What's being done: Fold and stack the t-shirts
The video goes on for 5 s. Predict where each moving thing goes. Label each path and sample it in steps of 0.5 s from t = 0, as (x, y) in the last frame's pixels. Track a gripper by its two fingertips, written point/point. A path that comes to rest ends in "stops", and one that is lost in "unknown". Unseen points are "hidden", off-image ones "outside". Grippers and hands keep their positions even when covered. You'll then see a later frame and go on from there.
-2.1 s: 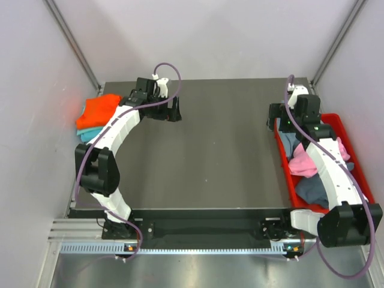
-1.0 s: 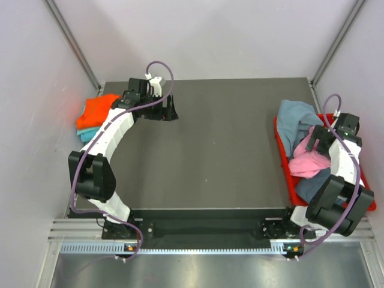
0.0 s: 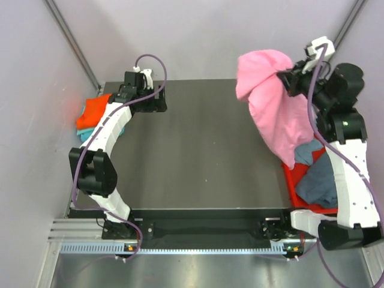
pink t-shirt: (277, 105) (224, 75) (189, 122) (198, 149) (198, 149) (198, 150) (197, 151) (197, 151) (197, 151) (193, 126) (195, 117)
robot's left gripper: (148, 109)/(167, 109) (121, 99)/(141, 95) (120, 108)/(138, 102) (142, 146)/(155, 138) (149, 165)/(159, 154) (141, 167)/(151, 157) (147, 169)/(150, 165) (150, 165)/(150, 165) (149, 161)/(149, 161) (141, 105)/(141, 105) (133, 92)/(133, 92)
robot's right gripper: (280, 71)/(281, 71) (230, 40)/(231, 39) (221, 94)/(225, 91) (246, 116)/(257, 112) (217, 123)/(226, 117) (200, 133)/(207, 127) (191, 140)/(199, 133) (190, 142)/(199, 134) (196, 135)/(196, 135) (233, 69)/(234, 68) (255, 87)/(256, 87)

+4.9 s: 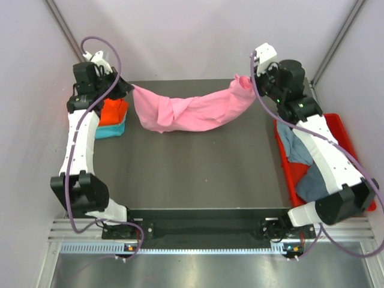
pink t-shirt: (193, 110) (201, 144) (204, 148) (204, 149) (204, 149) (206, 147) (213, 144) (217, 142) stops
robot's left gripper: (133, 88)/(133, 88) (151, 146)/(151, 146) (145, 124)/(154, 117) (151, 124)/(158, 118) (142, 133)/(152, 127) (145, 139)/(152, 135) (164, 110)/(164, 110) (210, 103)/(217, 102) (156, 101)/(166, 98) (159, 116)/(168, 114) (155, 89)/(165, 89)
robot's right gripper: (253, 78)/(254, 78) (247, 125)/(250, 123) (240, 123)/(253, 117) (238, 132)/(249, 126) (203, 104)/(212, 98) (188, 118)/(197, 113) (196, 112)/(205, 106) (226, 97)/(237, 92) (215, 94)/(224, 92) (213, 95)/(220, 95) (205, 98)/(212, 99)

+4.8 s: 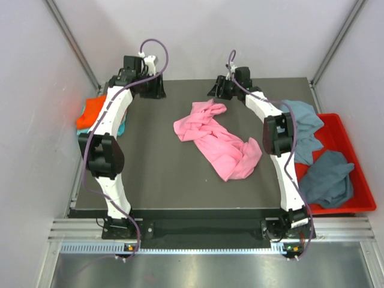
pink t-shirt: (218, 142) (218, 142) (218, 142) (218, 139) (227, 104) (222, 97) (231, 91) (231, 91) (212, 76) (204, 90) (204, 123)
robot's left gripper: (156, 96)/(165, 97) (155, 92)/(164, 92) (156, 93)/(165, 92) (158, 94)/(166, 93) (164, 95)/(171, 93) (171, 105)/(177, 102) (191, 132)/(200, 128) (198, 123)/(198, 123) (169, 87)/(169, 87) (145, 74)/(145, 74) (149, 121)/(149, 121)
robot's right gripper: (207, 96)/(214, 97) (206, 102)/(212, 103) (207, 103)/(213, 104) (210, 98)/(210, 98) (215, 42)/(215, 42) (229, 54)/(230, 54) (249, 53)/(249, 53) (248, 53)/(249, 53) (252, 51)/(253, 50) (266, 49)/(266, 49) (258, 100)/(258, 100)

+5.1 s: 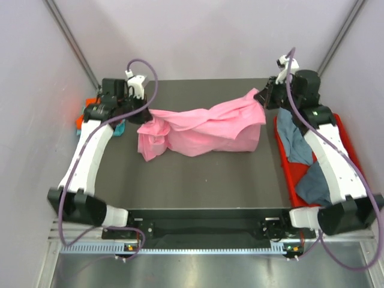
robot's left gripper: (152, 119)/(152, 119) (159, 114)/(165, 114) (145, 117)/(153, 115) (147, 128)/(153, 125) (149, 129)/(154, 126) (150, 131)/(155, 128) (152, 130)/(155, 129) (154, 129)/(154, 129) (152, 131)/(156, 129) (155, 130)/(155, 130) (141, 113)/(141, 113)
robot's right gripper: (256, 96)/(257, 96) (244, 110)/(245, 110) (245, 105)/(245, 105) (245, 106)/(246, 106) (246, 106)/(246, 106) (246, 106)/(246, 106) (245, 106)/(245, 106) (245, 106)/(245, 106) (245, 106)/(245, 106) (245, 106)/(246, 106) (249, 107)/(250, 107)

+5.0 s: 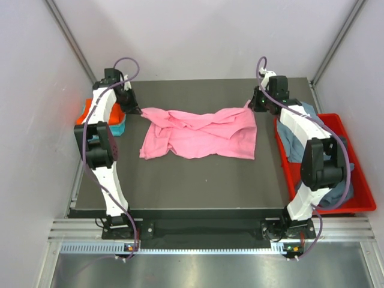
robot's right gripper: (249, 106)/(250, 106) (245, 134)/(246, 134) (243, 114)/(244, 114) (243, 138)/(248, 137) (243, 125)/(249, 125) (261, 110)/(266, 111) (253, 123)/(258, 123) (251, 129)/(255, 130) (253, 132)/(254, 132) (257, 131)/(264, 129) (258, 145)/(262, 140)

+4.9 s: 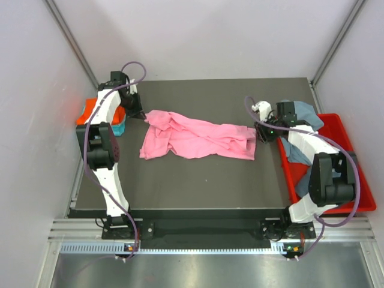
pink t-shirt: (195, 137) (195, 137) (195, 137) (195, 137) (195, 137) (195, 137) (195, 137) (197, 136) (200, 131) (199, 121) (199, 106)
robot's left gripper: (146, 118)/(146, 118) (146, 119)/(146, 119) (148, 119)/(148, 119) (148, 119)/(148, 119) (148, 119)/(148, 119) (148, 119)/(148, 119) (149, 119)/(149, 119) (148, 119)/(148, 119) (144, 98)/(144, 98) (140, 82)/(140, 82) (131, 45)/(131, 45)
robot's right gripper: (259, 139)/(264, 135) (255, 150)/(258, 142) (256, 146)/(259, 138) (254, 129)/(254, 129) (250, 132)/(254, 124) (250, 141)/(254, 133) (251, 140)/(253, 135) (252, 125)/(252, 125) (253, 94)/(253, 94) (250, 58)/(250, 58) (260, 39)/(261, 38)

